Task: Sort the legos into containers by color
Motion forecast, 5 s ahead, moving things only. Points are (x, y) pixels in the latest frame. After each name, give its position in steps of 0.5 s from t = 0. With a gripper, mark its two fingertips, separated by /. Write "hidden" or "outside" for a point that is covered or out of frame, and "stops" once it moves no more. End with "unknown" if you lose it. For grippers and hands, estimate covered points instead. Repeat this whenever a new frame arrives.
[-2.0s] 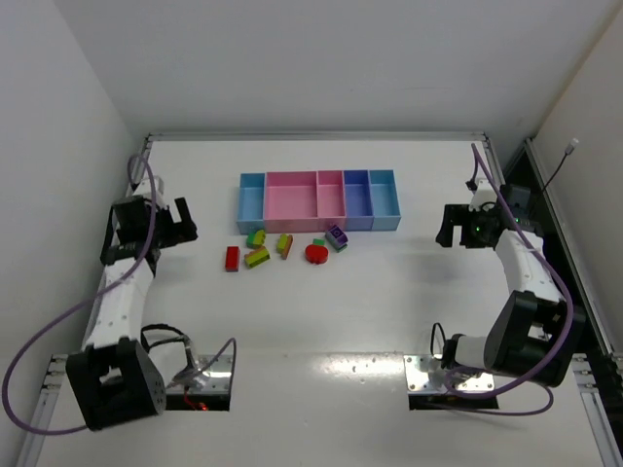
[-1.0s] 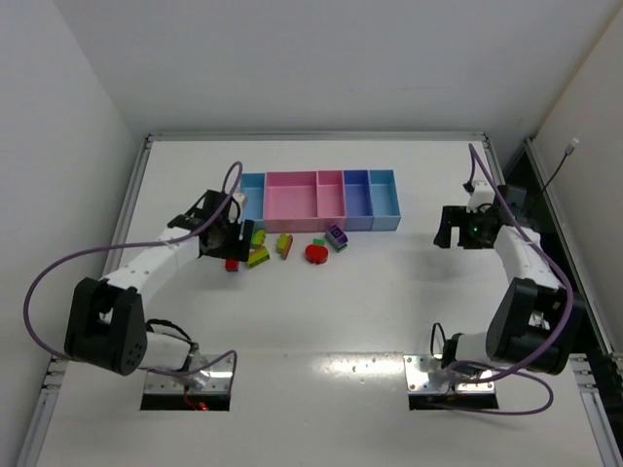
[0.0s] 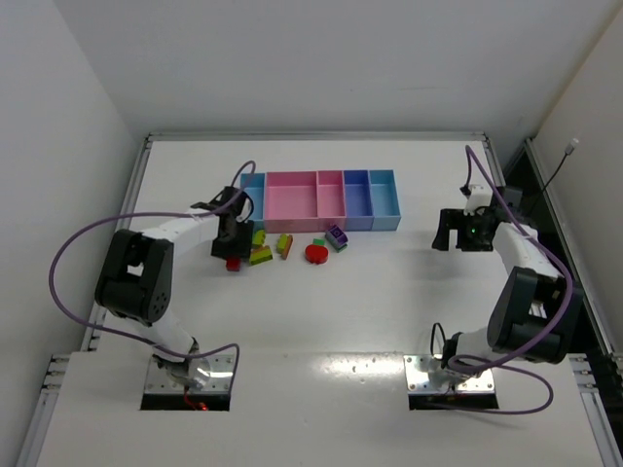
red rectangular lego brick: (233, 259) (250, 237) (281, 220) (303, 211) (310, 209) (311, 208) (309, 206) (301, 199) (271, 170) (290, 186) (283, 202)
thin purple lego plate: (233, 261) hidden (306, 214) (310, 213) (316, 211) (318, 210) (317, 208) (318, 212) (327, 225) (352, 205) (356, 200)
robot's left gripper: (228, 259)/(245, 260) (233, 252)/(243, 253) (286, 221)/(290, 222) (307, 216)/(307, 216) (312, 213)/(312, 212) (314, 209)/(314, 209) (311, 207)/(310, 207) (309, 206)/(308, 206) (272, 173)/(273, 172) (282, 190)/(291, 190) (275, 195)/(296, 197)
robot's right gripper: (433, 246)/(462, 247) (431, 248)/(459, 248) (390, 212)/(402, 206) (349, 202)/(351, 194) (323, 200)/(323, 194) (313, 207)/(311, 202) (313, 207)/(312, 204) (312, 207)/(312, 205) (326, 220)/(326, 218) (352, 200)/(358, 198) (354, 190)/(361, 188)

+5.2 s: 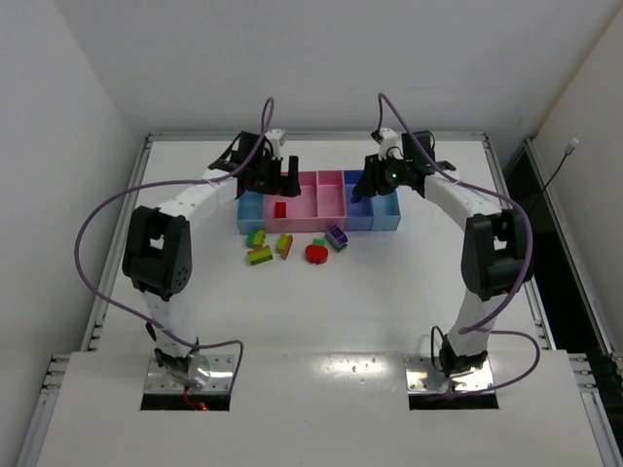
thin purple lego plate: (357, 197) (358, 204) (359, 210) stops
robot's left gripper: (273, 188)/(300, 192) (270, 175)/(296, 177) (289, 206)/(306, 222) (302, 248)/(315, 275) (301, 242)/(329, 257) (310, 258)/(342, 265) (298, 253)/(330, 257) (298, 251)/(328, 255) (304, 249)/(326, 252) (315, 228)/(333, 242) (307, 242)/(321, 263)
robot's right gripper: (354, 191)/(362, 189) (354, 196)/(364, 192) (350, 196)/(366, 189) (368, 185)/(385, 178) (375, 190)/(392, 185) (377, 191)/(393, 187) (375, 197)/(391, 194) (374, 199)/(389, 197) (375, 199)/(389, 196) (371, 200)/(382, 199) (352, 193)/(361, 192)

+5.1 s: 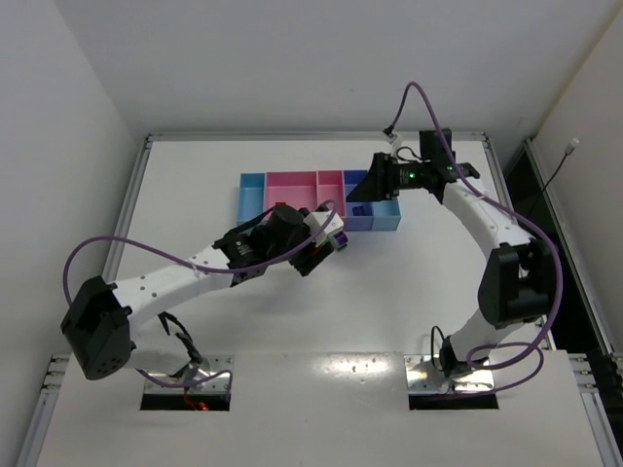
red rounded lego piece: (317, 254) hidden (328, 233) (328, 230) (323, 232) hidden (297, 202) (302, 206) stops
small green lego brick: hidden (328, 234) hidden hidden (346, 188) (360, 184) (369, 183) (371, 187) (377, 190) (382, 203) (384, 213)
robot's left gripper: (310, 237)/(323, 258) (317, 220)/(331, 242) (320, 213)/(334, 234) (319, 210)/(333, 231) (314, 211)/(330, 231) (289, 198)/(309, 213) (288, 190)/(308, 198) (279, 194)/(303, 200) (285, 169)/(313, 176) (278, 164)/(304, 171) (302, 185)/(312, 211)
robot's right gripper: (347, 198)/(356, 198) (335, 212)/(343, 210) (331, 221)/(336, 219) (333, 217)/(336, 215) (346, 191)/(349, 191) (358, 184)/(362, 184) (371, 185)/(378, 184) (371, 191)/(378, 191) (377, 192)/(385, 191) (379, 193)/(394, 191) (377, 189)/(395, 185)

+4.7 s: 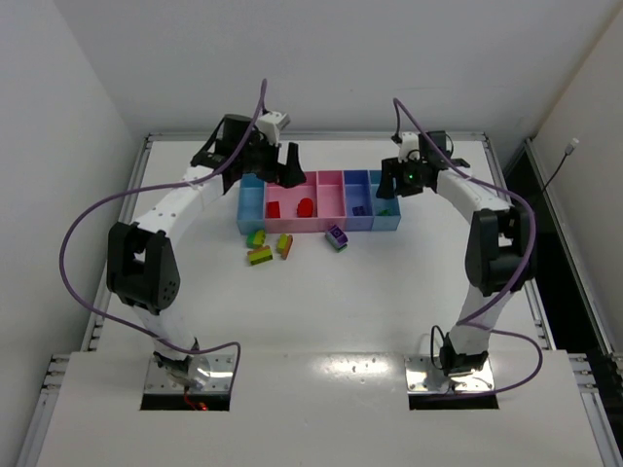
purple rounded lego piece with flower print: (336, 236) (336, 236) (336, 236) hidden hidden hidden hidden (344, 249) (352, 218) (357, 182) (360, 175)
flat green lego plate: (337, 242) (337, 242) (337, 242) hidden hidden hidden hidden (344, 257) (361, 222) (367, 187) (371, 179)
robot's left gripper: (281, 169)/(305, 179) (315, 200)/(312, 231) (337, 225)/(321, 249) (350, 228)/(332, 244) (350, 229)/(332, 243) (350, 231)/(333, 245) (345, 235)/(335, 243) (350, 241)/(344, 252) (349, 204)/(352, 212) (354, 177)/(356, 179) (357, 170)/(358, 172)
robot's right gripper: (378, 195)/(394, 192) (391, 171)/(410, 168) (424, 170)/(442, 172) (428, 170)/(445, 173) (427, 172)/(443, 176) (427, 174)/(443, 178) (426, 176)/(441, 180) (418, 177)/(436, 181) (400, 193)/(410, 193) (377, 203)/(378, 197) (371, 197)/(371, 191)

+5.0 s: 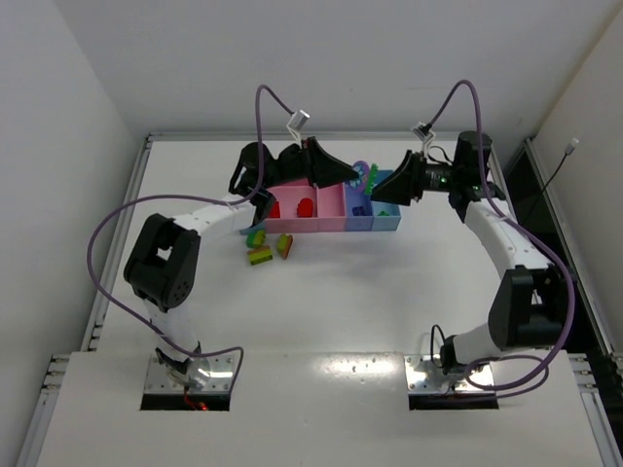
purple rounded lego piece with flower print: (360, 175) (362, 176) (362, 175) (343, 171) (350, 152) (363, 169) (358, 190) stops
flat green lego plate: (371, 179) (374, 181) (375, 180) (384, 177) (395, 181) (406, 182) (407, 181) (406, 179) hidden hidden (382, 204)
robot's left gripper: (357, 170)/(358, 173) (359, 173)/(360, 175) (360, 172)/(361, 174) (340, 167)/(342, 168) (344, 150)/(350, 151) (359, 182)/(368, 184) (354, 176)/(368, 180) (351, 161)/(369, 165) (300, 91)/(321, 94) (295, 105)/(316, 108) (294, 111)/(315, 114)
robot's right gripper: (370, 196)/(371, 190) (366, 190)/(367, 185) (365, 188)/(366, 186) (375, 186)/(376, 183) (386, 190)/(390, 188) (400, 188)/(408, 187) (399, 191)/(407, 190) (399, 186)/(406, 186) (382, 177)/(390, 175) (380, 188)/(388, 185) (375, 192)/(392, 186)

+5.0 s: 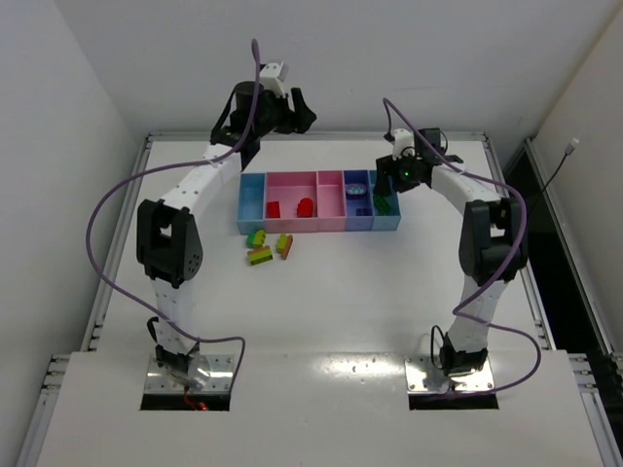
robot's left gripper: (293, 113)/(314, 115) (281, 151)/(298, 158) (263, 220)/(273, 234) (257, 236)/(264, 243) (256, 235)/(266, 248) (264, 238)/(264, 254) (281, 232)/(278, 251) (289, 231)/(282, 254) (290, 229)/(282, 253) (288, 230)/(280, 253) (287, 239)/(279, 260)
robot's right gripper: (375, 192)/(392, 186) (380, 165)/(399, 158) (382, 183)/(400, 175) (385, 187)/(403, 180) (385, 190)/(403, 182) (385, 193)/(402, 186) (387, 193)/(404, 186) (388, 196)/(406, 189) stops

